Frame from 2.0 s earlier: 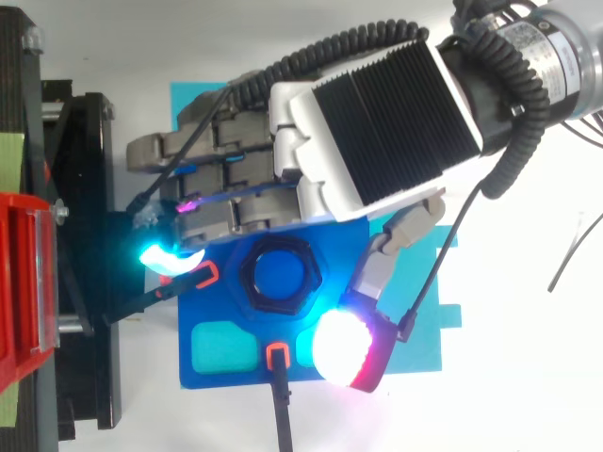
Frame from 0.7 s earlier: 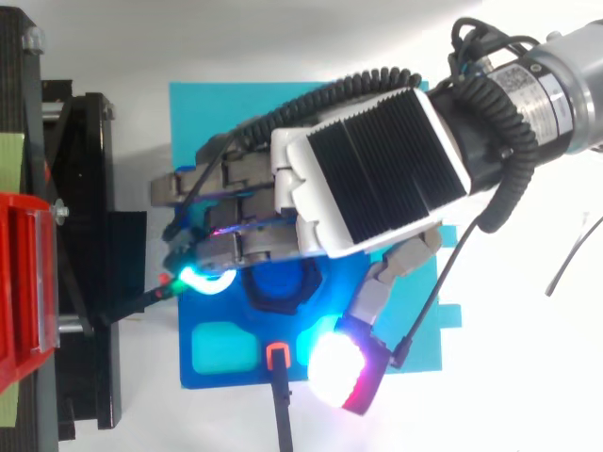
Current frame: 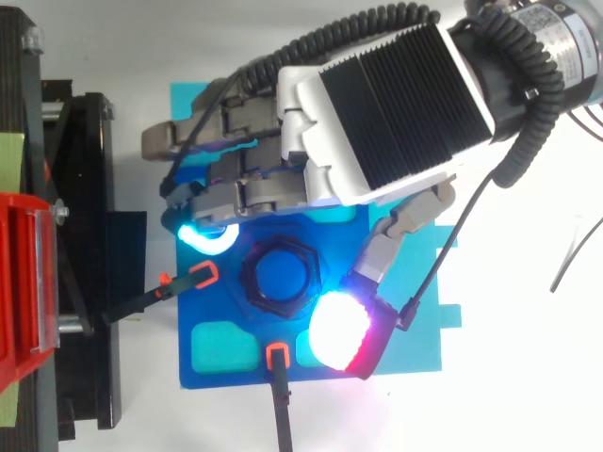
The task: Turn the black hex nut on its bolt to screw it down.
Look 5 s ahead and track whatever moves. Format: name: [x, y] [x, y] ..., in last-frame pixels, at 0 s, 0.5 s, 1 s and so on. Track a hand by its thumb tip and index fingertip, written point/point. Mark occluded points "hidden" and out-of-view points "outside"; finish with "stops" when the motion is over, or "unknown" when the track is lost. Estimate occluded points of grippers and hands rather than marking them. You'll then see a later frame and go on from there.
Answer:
five-fingered robot hand: [336, 342]/[209, 243] [329, 379]/[201, 275] [323, 412]/[206, 308] [332, 374]/[224, 273] [338, 332]/[234, 236] [333, 331]/[206, 229] [334, 386]/[189, 282] [334, 402]/[212, 304] [334, 392]/[216, 294] [343, 357]/[223, 261] [344, 337]/[225, 241]

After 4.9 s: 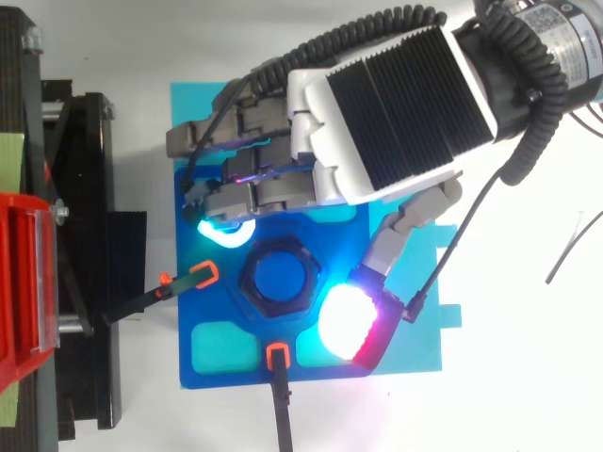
five-fingered robot hand: [345, 331]/[229, 236] [341, 361]/[210, 259] [338, 399]/[209, 297] [337, 406]/[214, 306] [334, 395]/[215, 298] [334, 380]/[219, 284] [335, 366]/[223, 270] [336, 352]/[228, 255] [333, 375]/[220, 282] [329, 399]/[212, 310] [327, 409]/[210, 322]

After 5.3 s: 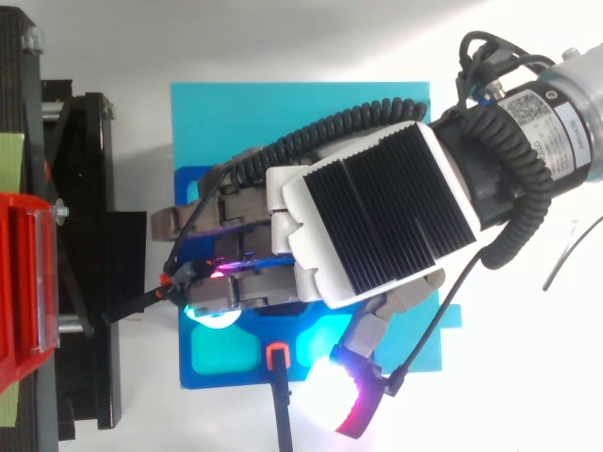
five-fingered robot hand: [328, 403]/[215, 317] [331, 388]/[220, 310] [332, 360]/[220, 297] [332, 350]/[219, 287] [332, 343]/[218, 281] [334, 338]/[230, 251] [336, 339]/[221, 246] [327, 330]/[192, 266] [321, 341]/[192, 306] [320, 340]/[209, 319] [320, 330]/[222, 319]

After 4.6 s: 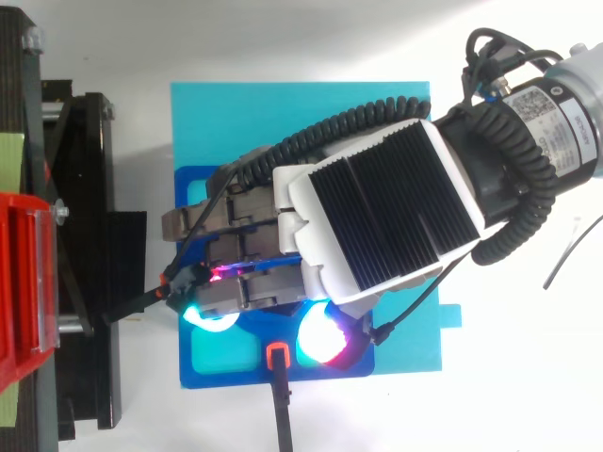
five-fingered robot hand: [320, 339]/[213, 320] [319, 328]/[224, 318] [330, 348]/[224, 315] [327, 348]/[221, 312] [325, 344]/[219, 307] [324, 331]/[217, 294] [330, 334]/[216, 287] [345, 362]/[206, 303] [415, 374]/[250, 293] [502, 224]/[354, 137] [534, 86]/[413, 0]

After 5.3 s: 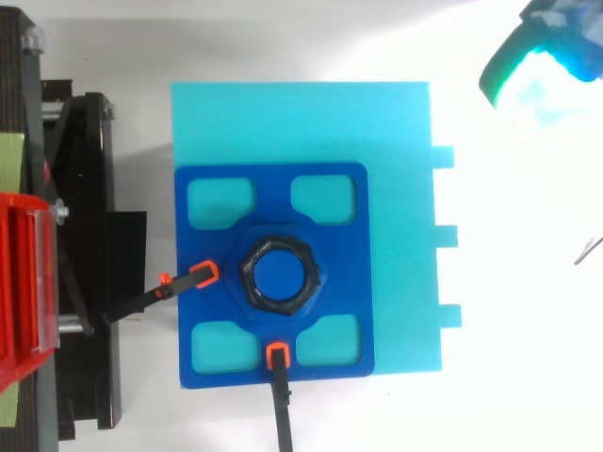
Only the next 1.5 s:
five-fingered robot hand: [529, 96]/[410, 0] [509, 75]/[396, 0] [502, 79]/[392, 0] [497, 74]/[388, 0]

